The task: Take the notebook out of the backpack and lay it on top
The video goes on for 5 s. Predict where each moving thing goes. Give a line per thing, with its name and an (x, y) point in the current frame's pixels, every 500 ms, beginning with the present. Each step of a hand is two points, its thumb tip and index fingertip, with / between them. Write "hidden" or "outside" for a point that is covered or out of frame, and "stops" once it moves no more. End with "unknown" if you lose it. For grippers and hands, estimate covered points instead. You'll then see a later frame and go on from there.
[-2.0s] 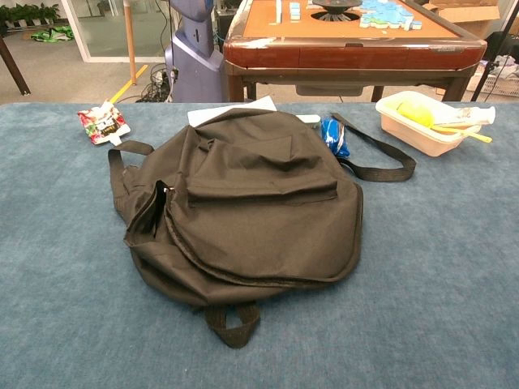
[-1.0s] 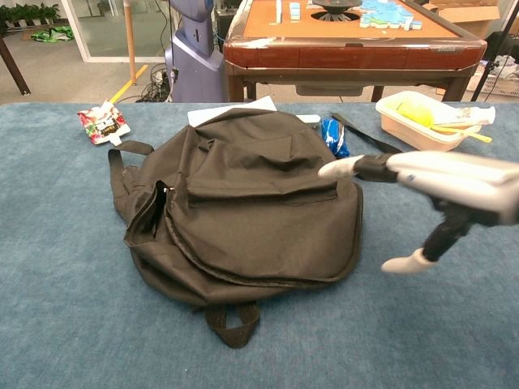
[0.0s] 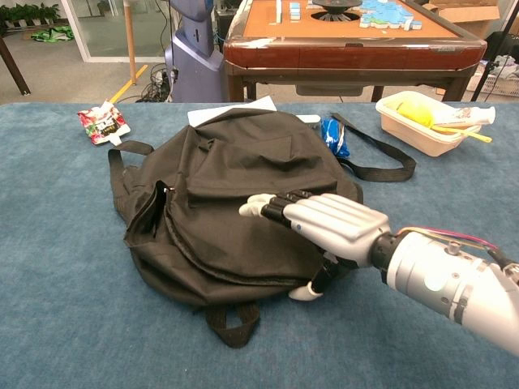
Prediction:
black backpack: (242, 209) (245, 203) (246, 205) (245, 206) (239, 212) (235, 212) (227, 211) (225, 210) (226, 200) (224, 193) (225, 193)
brown spiral notebook: hidden hidden hidden hidden hidden (246, 191) (238, 196) (234, 199) stops
left robot hand: outside outside outside outside outside outside outside outside outside (98, 170)/(121, 144) (170, 214)/(186, 189)
right robot hand: (290, 295)/(241, 211) (300, 259)/(257, 186) (319, 263)/(275, 192) (313, 249)/(273, 196) (271, 225)/(255, 229) (208, 177)/(190, 177) (188, 113)/(171, 105) (221, 96)/(207, 87) (247, 66)/(242, 58) (248, 50)/(252, 42) (264, 50)/(272, 42)

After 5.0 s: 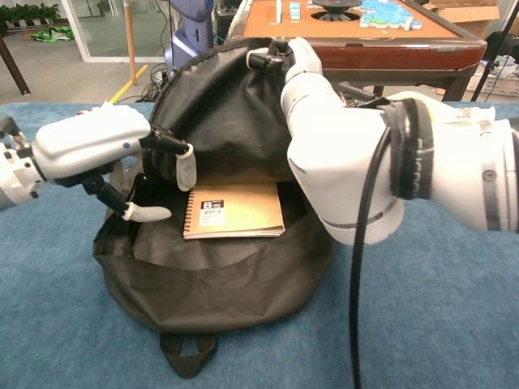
black backpack: (225, 193) (228, 205) (228, 211) (228, 211) (228, 211) (228, 211) (227, 210) (226, 209) stops
brown spiral notebook: (234, 199) (234, 199) (234, 199) (234, 199) (234, 199) (234, 199) (234, 197) (232, 192) (231, 181) (229, 169) (207, 153)
left robot hand: (170, 214)/(186, 189) (189, 226)/(217, 192) (212, 240)/(252, 191) (218, 245)/(256, 199) (219, 241)/(255, 196) (220, 241)/(254, 196) (218, 236)/(251, 193) (213, 223)/(237, 189) (215, 194)/(220, 182) (214, 169)/(212, 160) (184, 137)/(182, 127)
right robot hand: (264, 50)/(272, 42) (295, 73)/(301, 67) (292, 86)/(298, 81) (285, 86)/(292, 81) (282, 86)/(288, 81) (279, 88)/(286, 83) (278, 89)/(285, 84) (279, 89)/(285, 84) (280, 90)/(286, 85) (285, 89)/(291, 84) (289, 90)/(295, 85)

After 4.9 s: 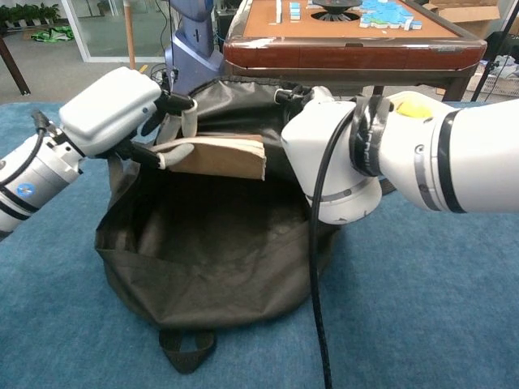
black backpack: (225, 206) (225, 205) (225, 205) (225, 210) (226, 217) (227, 221) stops
brown spiral notebook: (212, 156) (183, 142) (157, 110) (102, 65) (98, 57) (135, 88) (181, 131) (186, 198) (183, 236) stops
left robot hand: (192, 147)/(190, 136) (154, 99)/(150, 88) (117, 51)/(113, 40) (60, 8)/(60, 6) (67, 0)/(69, 0) (120, 28)/(118, 23) (182, 88)/(180, 74) (185, 95)/(196, 92) (139, 97)/(155, 70) (30, 95)/(37, 79) outside
right robot hand: (289, 92)/(295, 86) (290, 86)/(296, 81) (283, 89)/(288, 82) (263, 106)/(264, 89) (267, 148)/(247, 83) (312, 132)/(289, 39) (386, 64)/(379, 0) (421, 48)/(420, 0) (448, 57)/(454, 0) (492, 74)/(508, 6) outside

